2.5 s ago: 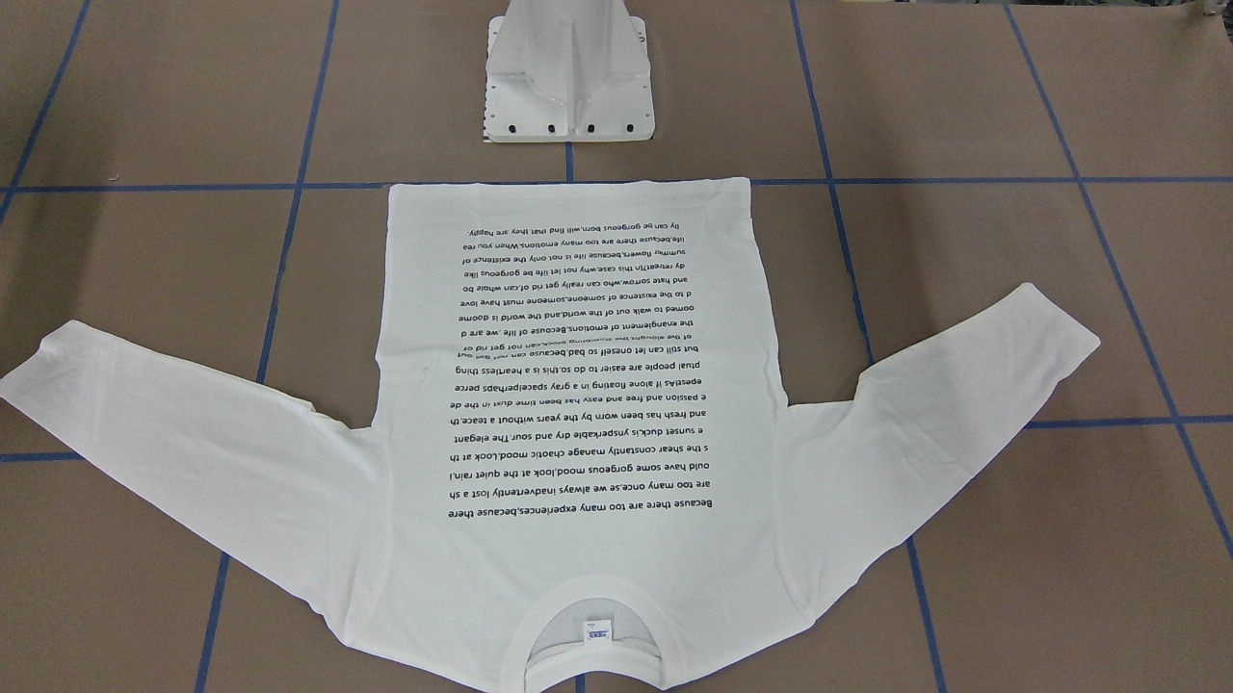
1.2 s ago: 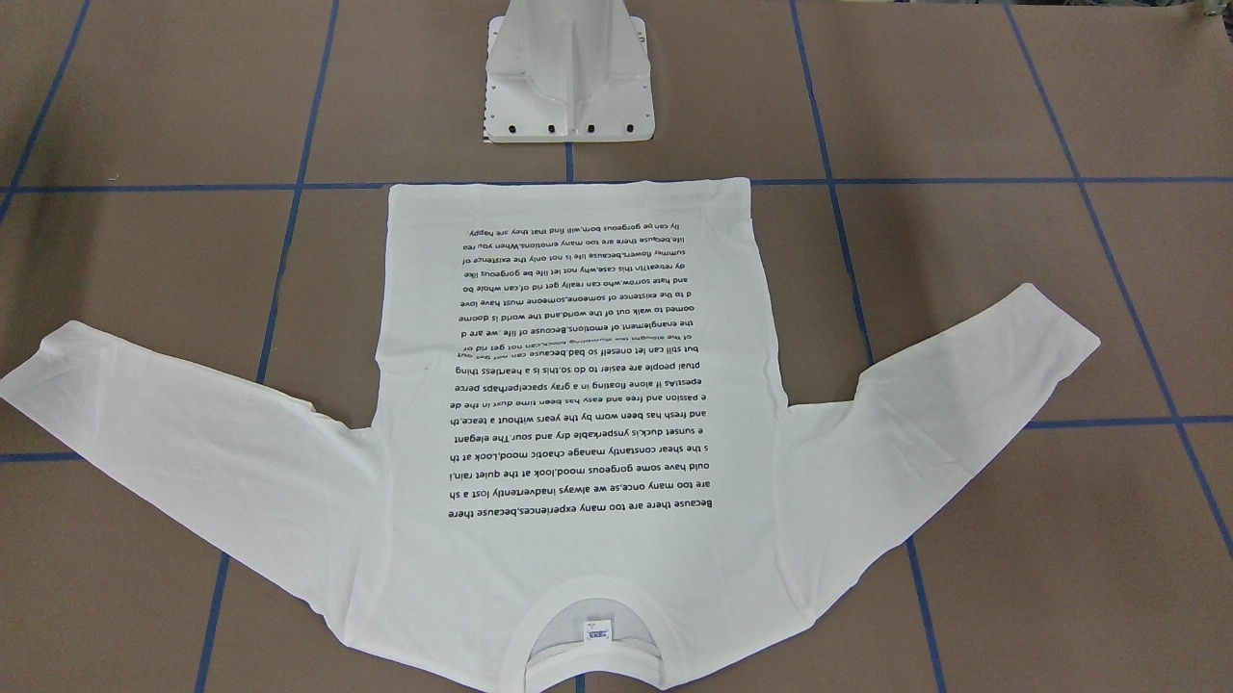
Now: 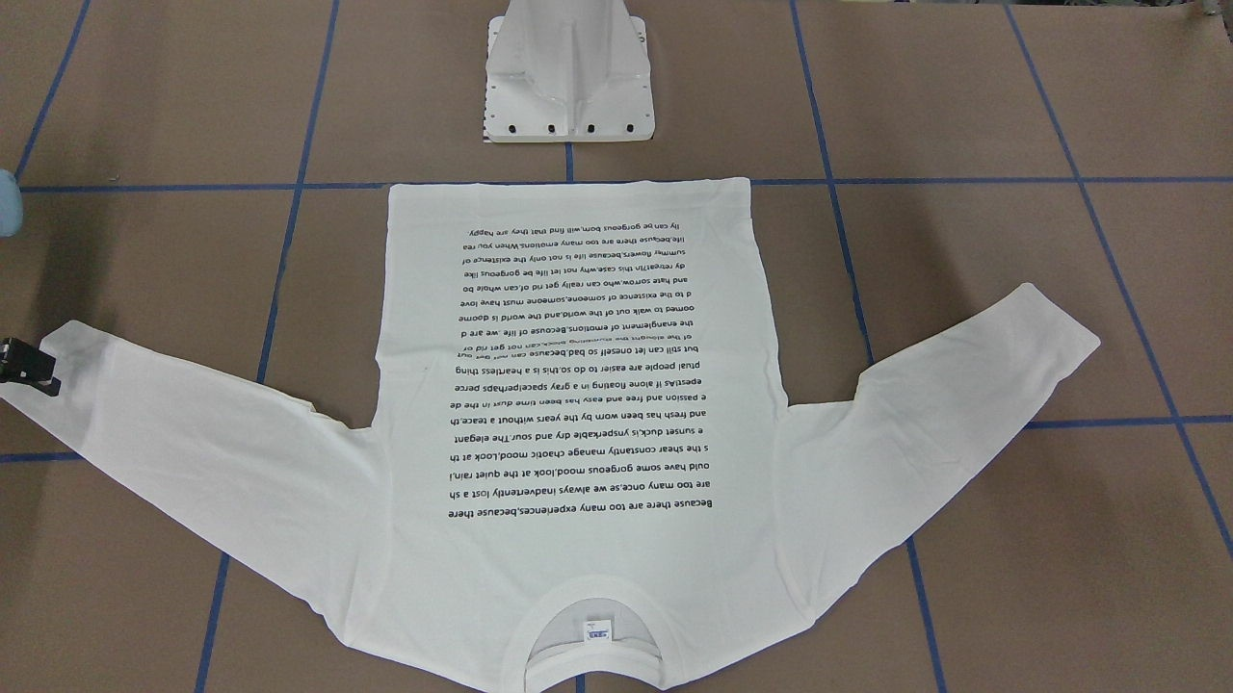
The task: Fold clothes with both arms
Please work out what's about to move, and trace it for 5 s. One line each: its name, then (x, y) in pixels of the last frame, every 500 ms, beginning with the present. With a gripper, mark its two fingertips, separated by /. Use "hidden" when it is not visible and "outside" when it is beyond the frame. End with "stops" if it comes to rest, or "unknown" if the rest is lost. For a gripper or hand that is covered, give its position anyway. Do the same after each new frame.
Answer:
white long-sleeved shirt with black text: (572, 445) (572, 445) (572, 445) (572, 445) (572, 445) (577, 445) (596, 447) (614, 448) (626, 445) (638, 442) (642, 441)
robot's right gripper: (55, 390)/outside (52, 381)/outside (45, 377)/outside (36, 381)/(19, 383) (29, 377)/(28, 377) (68, 379)/(66, 380) (246, 393)/(245, 393) (419, 380)/(417, 381) (553, 329)/(551, 330) (671, 315)/(669, 316) (683, 358)/(682, 358)

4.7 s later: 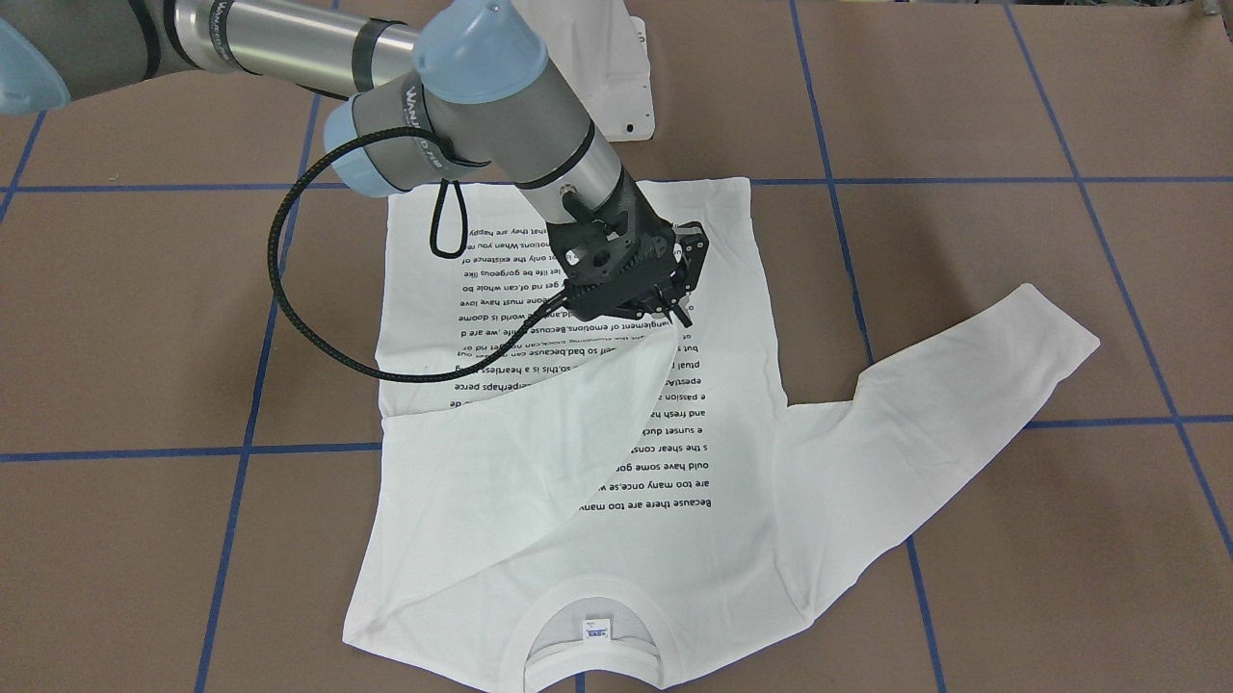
robot's left gripper: outside outside outside outside outside/(1229, 412) (1185, 369)/(1125, 368) (1116, 338)/(1061, 339) (1109, 339)/(1056, 344) (1115, 339)/(1064, 345) (1110, 340)/(1063, 345) (1105, 341)/(1064, 346)
robot's right gripper: (683, 324)/(681, 325) (690, 373)/(688, 373) (728, 362)/(720, 365) (768, 335)/(708, 358) (697, 331)/(621, 347) (494, 344)/(414, 351) (339, 334)/(254, 346) (292, 331)/(207, 345) stops

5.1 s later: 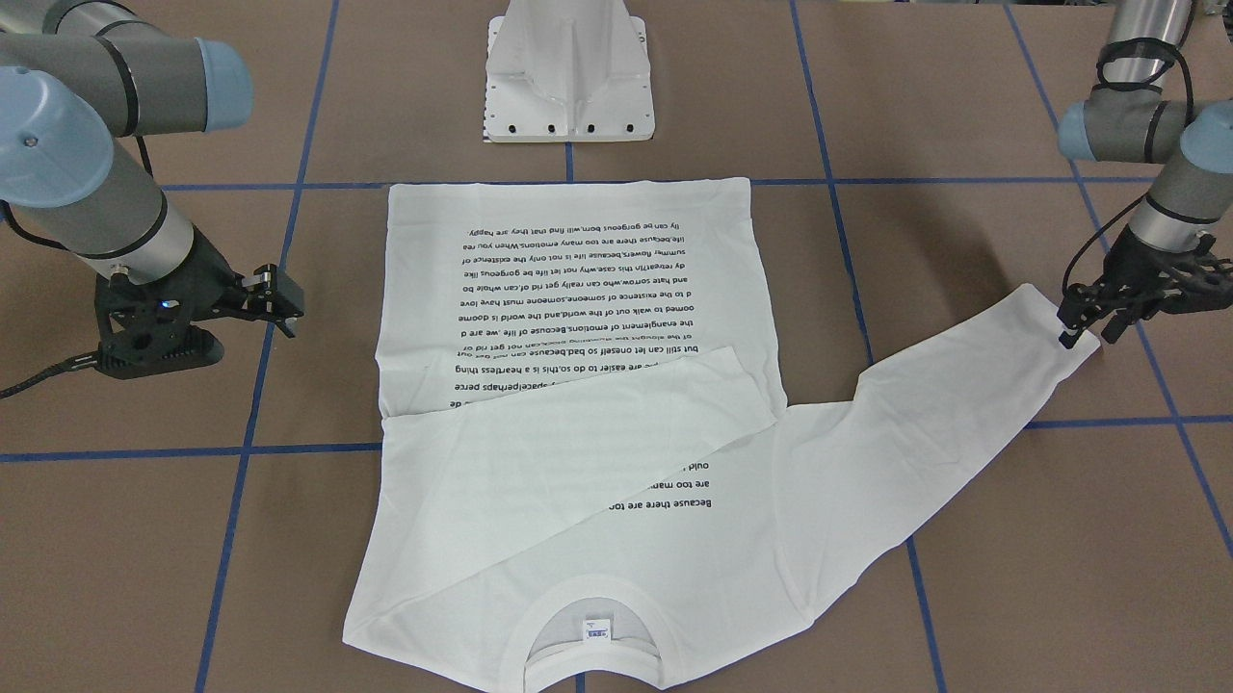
white long-sleeved shirt with black text: (642, 441) (642, 441) (642, 441) (641, 441) (640, 441) (636, 441) (622, 442) (604, 440) (586, 437) stops
robot's left gripper: (1105, 341)/(1064, 346) (1102, 342)/(1066, 346) (1094, 344)/(1070, 347) (1082, 346)/(1076, 346) (1068, 343)/(1067, 343) (1027, 332)/(1026, 332) (928, 326)/(927, 326) (748, 321)/(747, 321) (586, 335)/(584, 336) (512, 305)/(511, 306) (482, 370)/(481, 370)
robot's right gripper: (290, 331)/(205, 345) (290, 331)/(205, 345) (290, 331)/(205, 345) (287, 331)/(202, 345) (275, 333)/(189, 346) (205, 341)/(117, 351) (94, 346)/(0, 358) (41, 338)/outside (35, 333)/outside (33, 333)/outside (35, 354)/outside

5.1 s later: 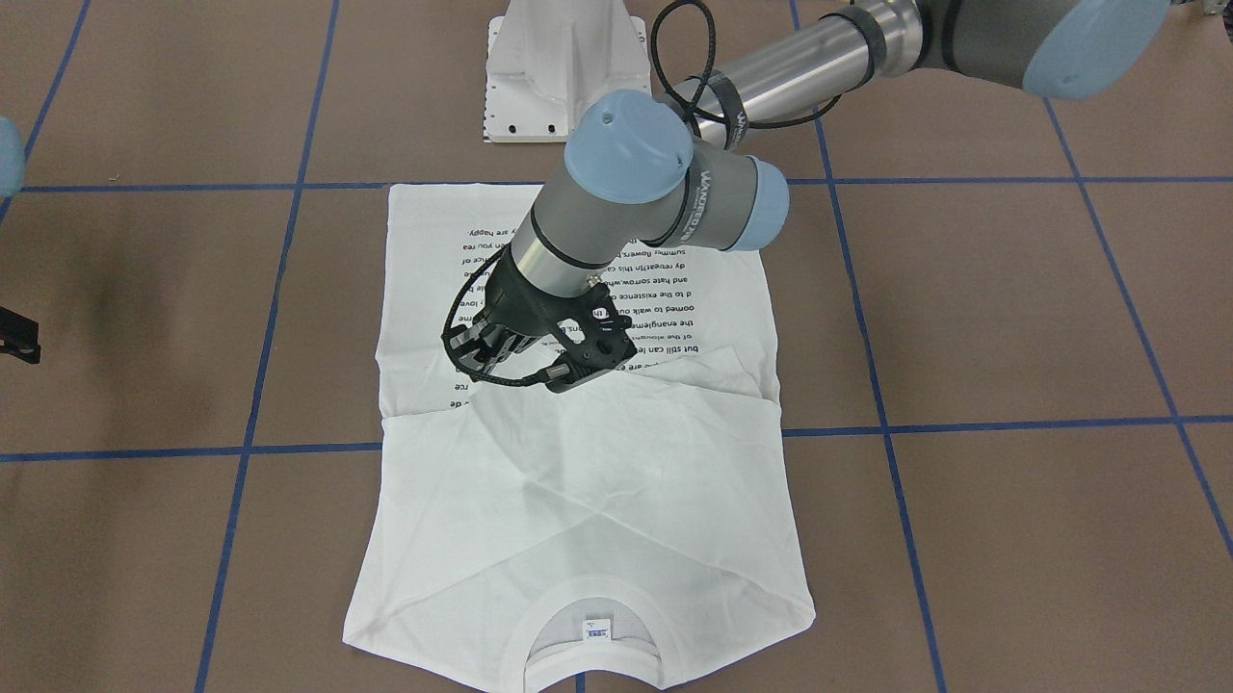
robot's left gripper: (474, 375)/(473, 376) (434, 362)/(433, 362) (435, 345)/(401, 353) (510, 328)/(447, 336) (657, 292)/(596, 290) (751, 261)/(688, 252) (786, 246)/(724, 235) (784, 231)/(722, 218) stops
robot's right gripper: (36, 356)/outside (48, 361)/outside (59, 366)/outside (88, 337)/outside (186, 278)/(106, 290) (293, 241)/(223, 247) (393, 197)/(332, 195) (420, 190)/(363, 187) (429, 197)/(378, 193) (422, 200)/(377, 196) (418, 200)/(375, 195)

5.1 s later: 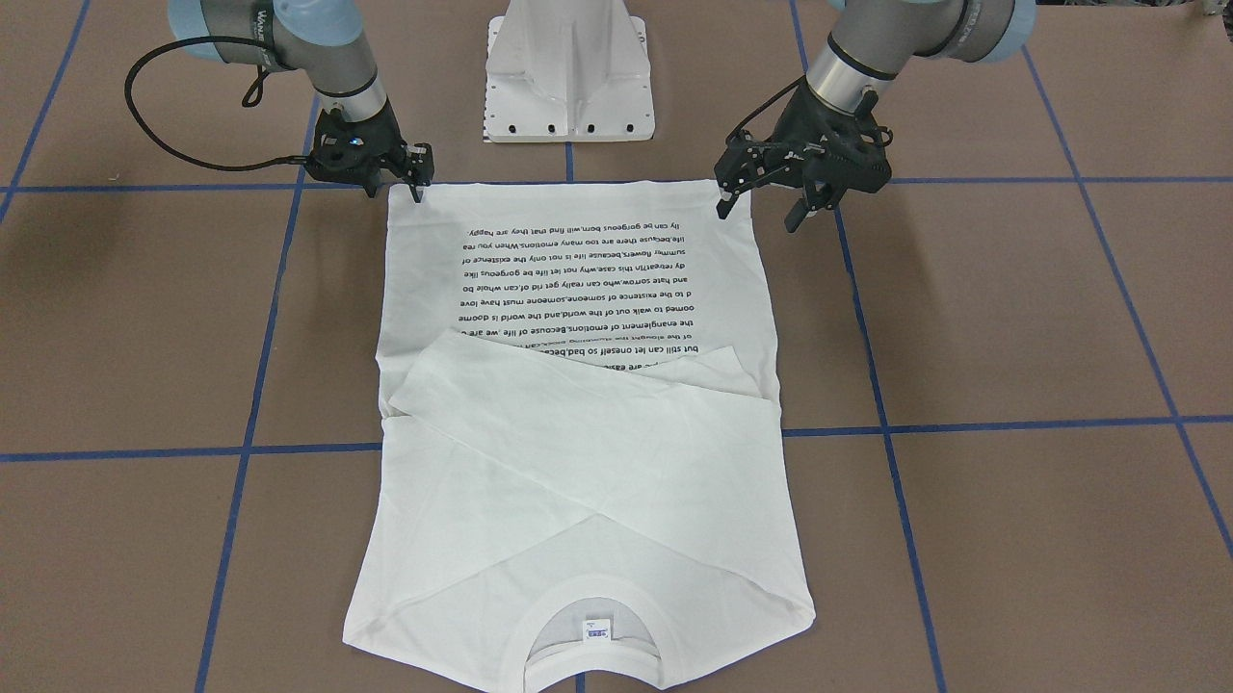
robot's left gripper: (784, 231)/(721, 218) (784, 231)/(721, 218) (784, 232)/(721, 219) (784, 234)/(722, 222) (747, 204)/(691, 203) (741, 182)/(688, 188) (750, 183)/(699, 192) (753, 190)/(706, 199) (755, 191)/(715, 200) stops
robot's right gripper: (418, 199)/(376, 195) (417, 199)/(380, 195) (404, 197)/(399, 197) (410, 191)/(407, 190) (412, 191)/(409, 191) (412, 192)/(409, 192) (413, 190)/(410, 190) (411, 192)/(408, 192) (406, 197)/(403, 197) stops

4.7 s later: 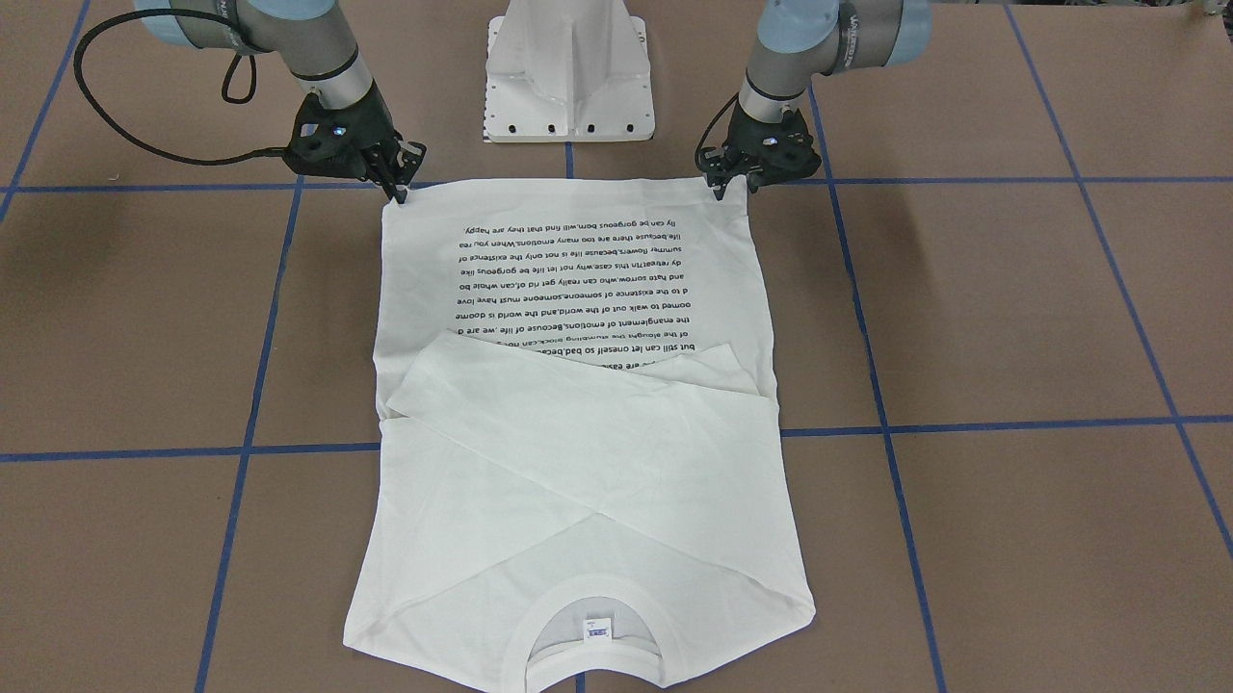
white long-sleeved shirt with black text: (580, 433) (580, 433) (580, 433) (579, 432) (579, 432) (578, 432) (578, 442) (579, 470) (580, 489) (581, 501) (582, 512)
robot's left gripper: (748, 192)/(716, 198) (750, 192)/(718, 199) (740, 194)/(724, 198) (729, 192)/(725, 193) (726, 183)/(724, 183) (733, 199)/(731, 200) (750, 221)/(748, 221) (758, 254)/(756, 254) (794, 335)/(792, 336) (796, 425)/(794, 426) (809, 488)/(807, 489)
robot's right gripper: (402, 200)/(399, 200) (401, 202)/(398, 201) (399, 204)/(396, 203) (399, 204)/(395, 204) (397, 203)/(393, 203) (396, 208)/(393, 207) (378, 236)/(374, 236) (372, 283)/(368, 283) (345, 345)/(341, 344) (345, 410)/(341, 409) (366, 460)/(362, 459)

